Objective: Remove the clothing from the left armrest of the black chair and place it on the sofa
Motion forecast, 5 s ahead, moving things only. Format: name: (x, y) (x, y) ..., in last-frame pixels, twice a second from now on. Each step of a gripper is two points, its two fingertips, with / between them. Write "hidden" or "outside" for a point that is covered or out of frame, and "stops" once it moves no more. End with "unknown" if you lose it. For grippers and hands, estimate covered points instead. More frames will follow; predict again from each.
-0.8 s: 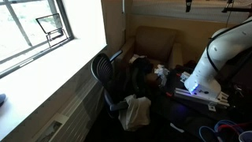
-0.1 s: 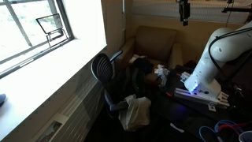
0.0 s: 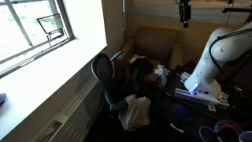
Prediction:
gripper: (182, 21)/(185, 26) (170, 19)/(171, 26) (147, 38)/(148, 46) (143, 40)/(143, 48) (133, 62)/(136, 68) (130, 70)/(134, 73) (130, 74)/(135, 78) (129, 86)/(132, 97) (129, 89)/(131, 99) (129, 94)/(131, 104) (130, 98)/(132, 104)

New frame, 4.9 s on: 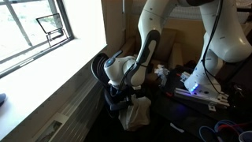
beige clothing: (135, 113) (135, 104) (136, 96) (137, 87) (140, 74) (144, 60) (144, 49) (144, 39) (159, 33) (152, 46) (160, 48)
gripper: (130, 97)/(131, 105) (131, 99)/(131, 101) (132, 83)/(132, 83) (137, 72)/(137, 72) (137, 62)/(137, 62) (145, 38)/(145, 38) (145, 34)/(145, 34) (152, 18)/(152, 18) (158, 18)/(158, 18) (162, 31)/(161, 31) (159, 34)/(159, 34)

